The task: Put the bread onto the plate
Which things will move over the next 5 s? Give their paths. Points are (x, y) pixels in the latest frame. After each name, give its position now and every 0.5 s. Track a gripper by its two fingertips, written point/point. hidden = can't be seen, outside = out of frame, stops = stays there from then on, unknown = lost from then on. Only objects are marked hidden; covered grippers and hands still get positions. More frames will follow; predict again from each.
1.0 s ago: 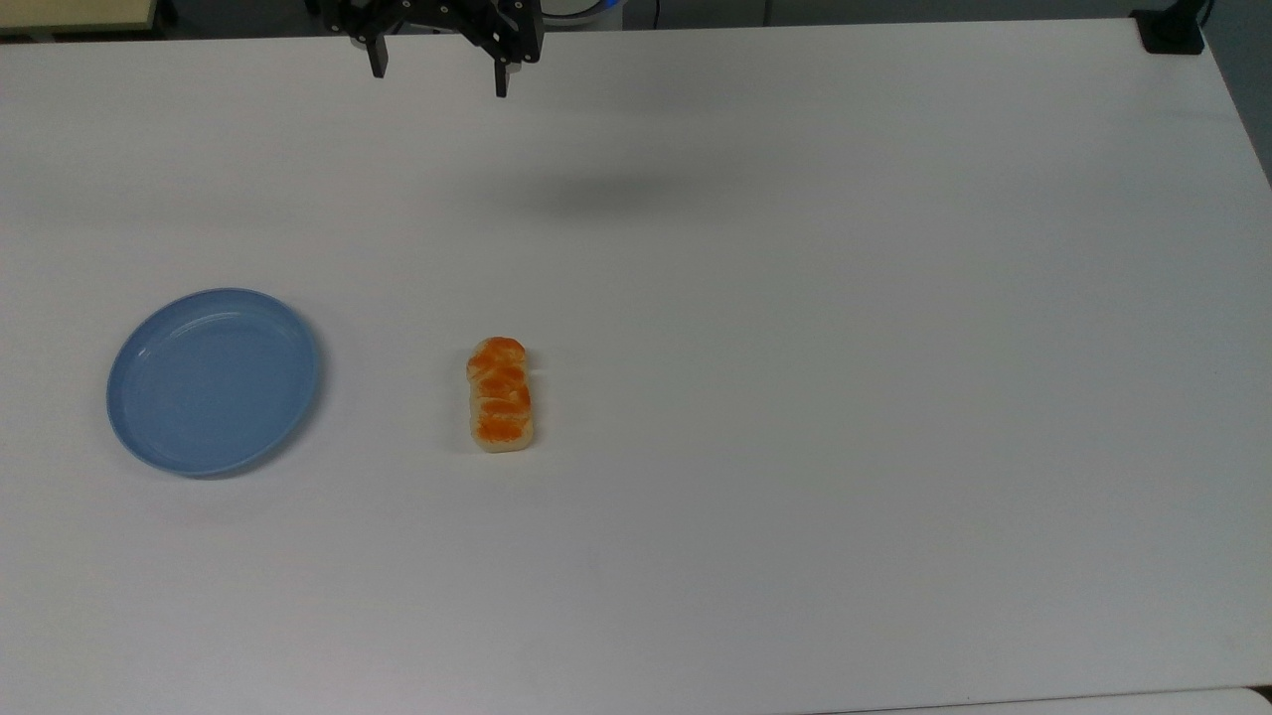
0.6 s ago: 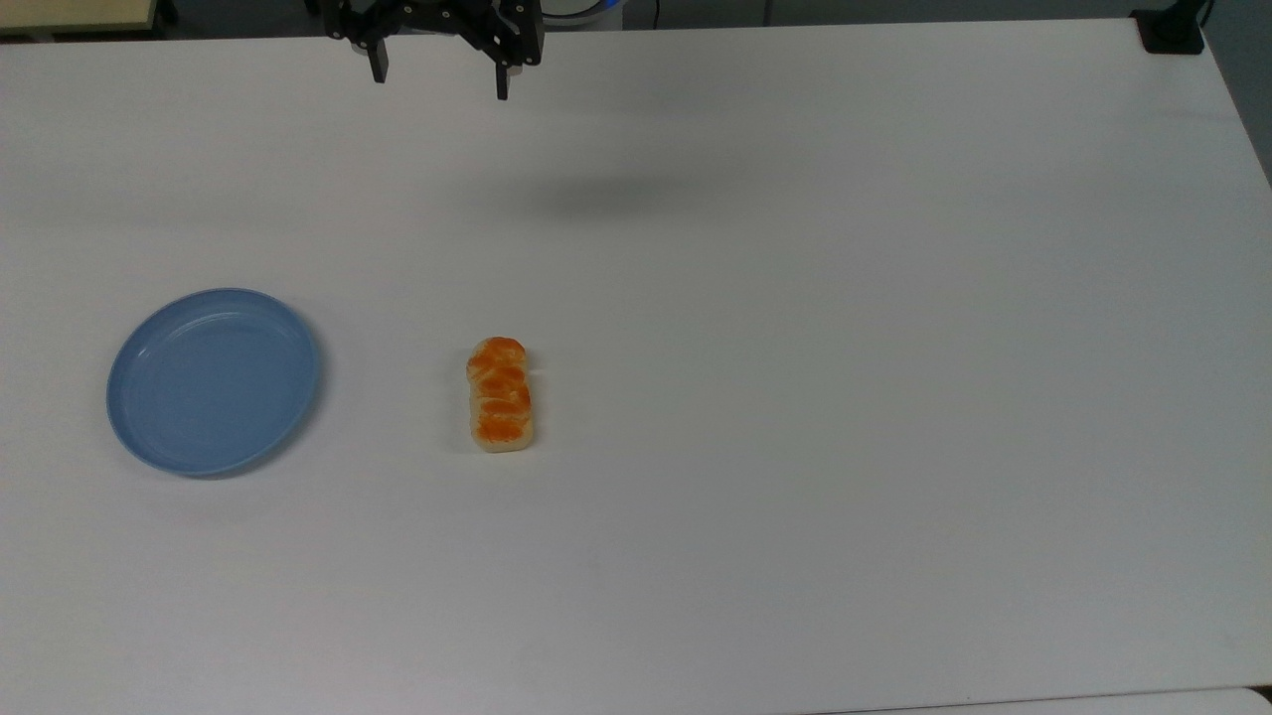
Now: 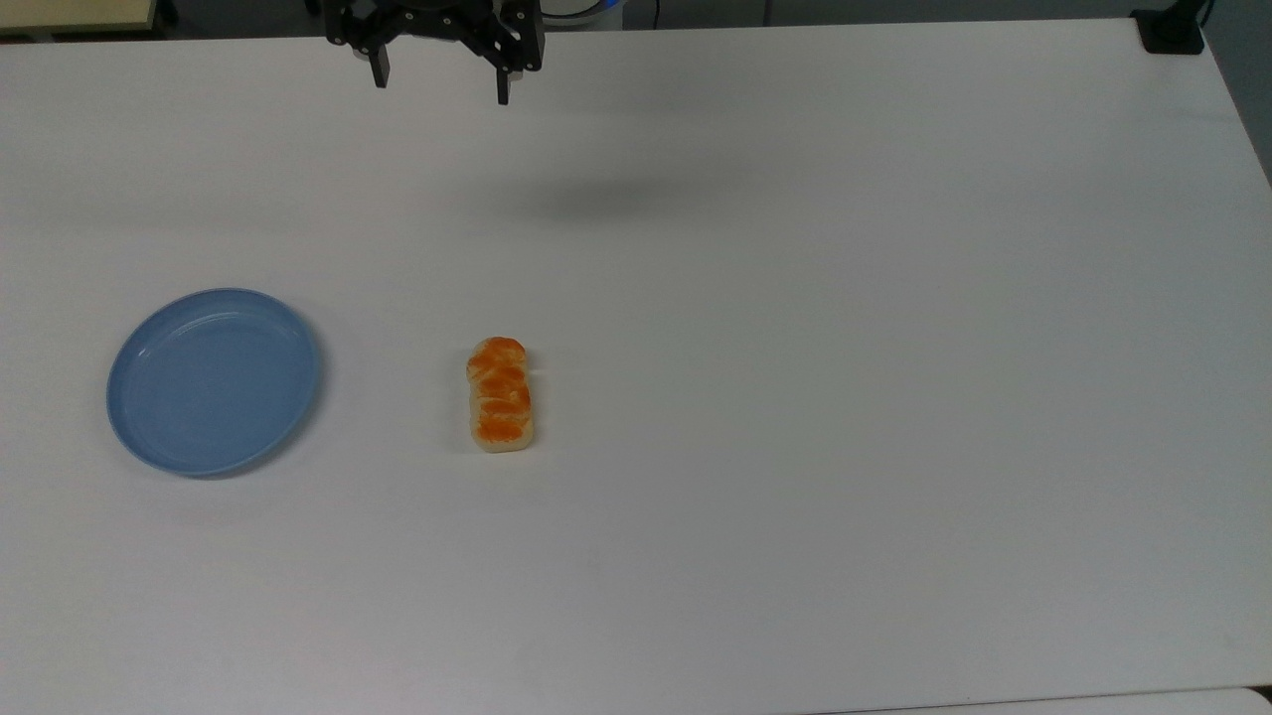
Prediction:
golden bread loaf: (501, 393) (501, 393) (501, 393) (501, 393) (501, 393) (502, 395) (499, 400) (406, 378) (260, 348) (219, 367) (235, 393)
gripper: (388, 80)/(498, 95) (389, 108)/(497, 123) (348, 189)/(454, 202) (377, 292)/(475, 297) (455, 344)/(546, 351) (463, 375)/(545, 382) (491, 397)/(522, 400) (436, 385)/(459, 387) (231, 334)/(258, 334) (213, 371)/(249, 370) (192, 383)/(270, 381)

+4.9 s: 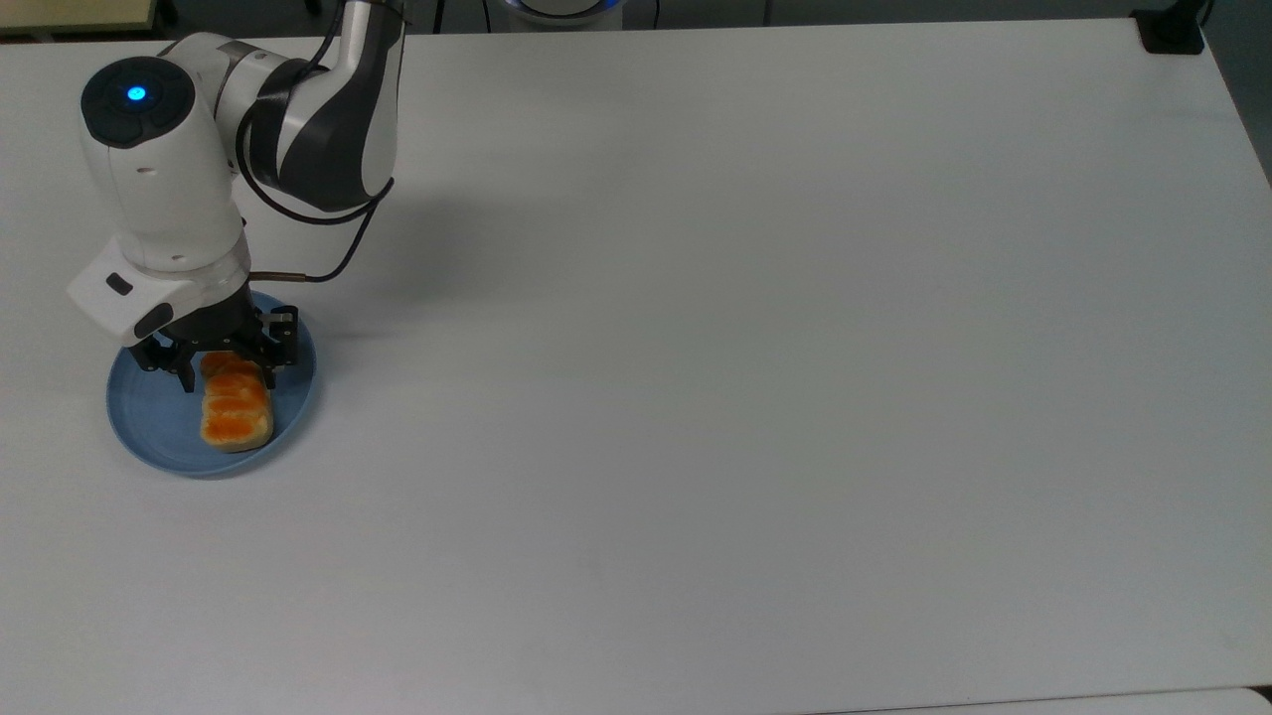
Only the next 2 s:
gripper: (197, 383)/(269, 381) (177, 385)/(276, 382) (254, 317)/(360, 325) (381, 146)/(492, 160) (395, 99)/(507, 115)

